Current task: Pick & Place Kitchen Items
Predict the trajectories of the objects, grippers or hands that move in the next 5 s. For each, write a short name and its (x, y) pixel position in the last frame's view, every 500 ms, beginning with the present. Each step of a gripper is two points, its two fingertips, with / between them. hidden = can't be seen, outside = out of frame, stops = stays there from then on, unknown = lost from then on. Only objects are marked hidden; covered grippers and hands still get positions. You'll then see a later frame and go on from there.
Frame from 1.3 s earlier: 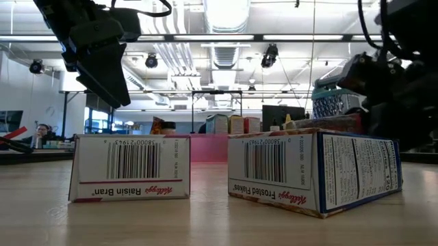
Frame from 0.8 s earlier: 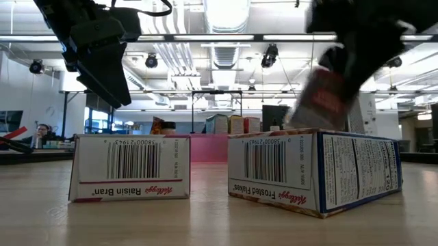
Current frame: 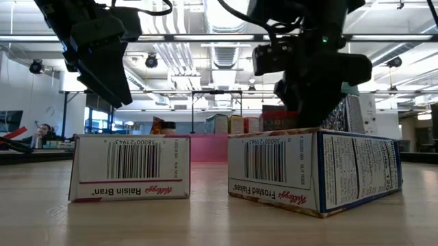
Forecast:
small dark red box: (285, 139) (286, 139) (287, 139) (287, 139) (287, 139) (287, 139) (287, 139) (287, 139) (287, 139) (287, 139) (264, 120)
robot's left gripper: (118, 105)/(128, 101) (118, 105)/(129, 101) (124, 101)/(137, 98) (150, 90)/(164, 82) (204, 38)/(210, 15) (217, 74)/(223, 63) (239, 107)/(245, 102) (268, 131)/(279, 131) (272, 134)/(282, 134) (274, 134)/(281, 133) (250, 115)/(256, 113)
robot's right gripper: (299, 140)/(290, 138) (300, 140)/(290, 137) (306, 126)/(292, 125) (348, 80)/(334, 89) (391, 81)/(379, 89) (378, 68)/(370, 77) (365, 59)/(358, 66) (364, 60)/(359, 65) (363, 62)/(360, 64) (362, 62)/(360, 64) (367, 75)/(362, 79)

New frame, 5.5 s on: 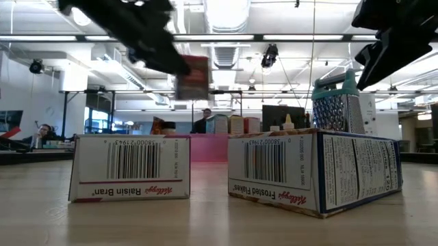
small dark red box: (193, 78) (175, 89) (158, 101) (162, 117) (161, 126) (161, 135) (160, 143) stops
robot's left gripper: (183, 75)/(190, 73) (153, 80)/(161, 79) (148, 97)/(157, 96) (153, 113)/(161, 112) (155, 119)/(164, 118) (152, 131)/(160, 132) (152, 140)/(161, 141) (153, 134)/(164, 133) (145, 108)/(155, 106) (152, 72)/(159, 65) (158, 40)/(163, 28)
robot's right gripper: (367, 85)/(360, 89) (362, 82)/(354, 87) (359, 78)/(350, 84) (356, 78)/(348, 83) (355, 79)/(349, 82) (353, 79)/(349, 81) (352, 79)/(350, 81) (351, 78)/(347, 80) (352, 78)/(346, 81) (349, 72)/(342, 77) (357, 34)/(347, 46)

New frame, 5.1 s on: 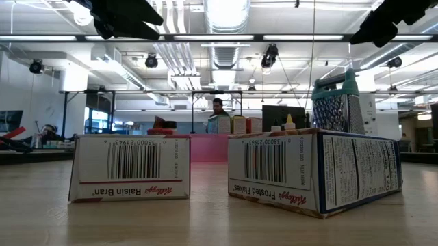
robot's left gripper: (158, 38)/(162, 24) (155, 65)/(155, 47) (164, 60)/(167, 35) (168, 67)/(173, 42) (208, 60)/(222, 27) (257, 49)/(282, 6) (274, 37)/outside (218, 57)/(238, 41) (197, 62)/(215, 53) (167, 60)/(188, 54) (119, 62)/(144, 62)
robot's right gripper: (360, 32)/(351, 45) (361, 27)/(350, 42) (362, 28)/(348, 45) (358, 23)/(339, 44) (396, 8)/(363, 31) (396, 8)/(363, 30) (398, 8)/(363, 32) (376, 20)/(361, 30) (388, 10)/(377, 24) (395, 4)/(382, 21) (397, 1)/(381, 23)

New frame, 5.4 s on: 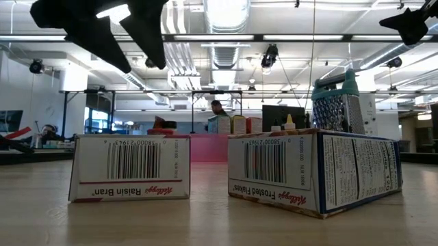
robot's left gripper: (128, 69)/(161, 64) (126, 69)/(166, 64) (127, 86)/(180, 69) (102, 101)/(175, 84) (116, 103)/(195, 85) (94, 85)/(178, 87) (97, 113)/(175, 117) (107, 123)/(180, 129) (106, 123)/(176, 130) (108, 126)/(179, 131) (112, 128)/(184, 132)

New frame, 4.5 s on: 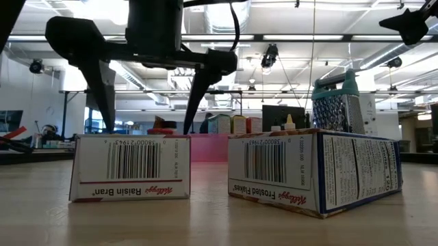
purple Raisin Bran cereal box: (136, 165) (136, 165) (136, 165) (135, 165) (134, 165) (136, 163) (148, 154) (162, 128) (175, 103) (164, 120) (159, 130)
robot's left gripper: (108, 126)/(179, 131) (112, 128)/(184, 132) (112, 147)/(184, 149) (105, 176)/(183, 175) (102, 178)/(180, 177) (106, 178)/(175, 177) (137, 157)/(194, 151) (163, 115)/(207, 109) (176, 83)/(213, 81) (163, 93)/(197, 90) (158, 104)/(191, 101)

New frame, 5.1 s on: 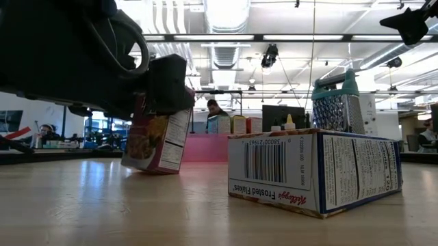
robot's left gripper: (157, 104)/(191, 100) (154, 102)/(192, 99) (156, 79)/(193, 76) (154, 38)/(190, 26) (160, 53)/(189, 49) (162, 37)/(193, 35) (173, 58)/(198, 51) (176, 40)/(170, 31) (166, 30)/outside (157, 56)/(132, 45) (159, 82)/(126, 72)

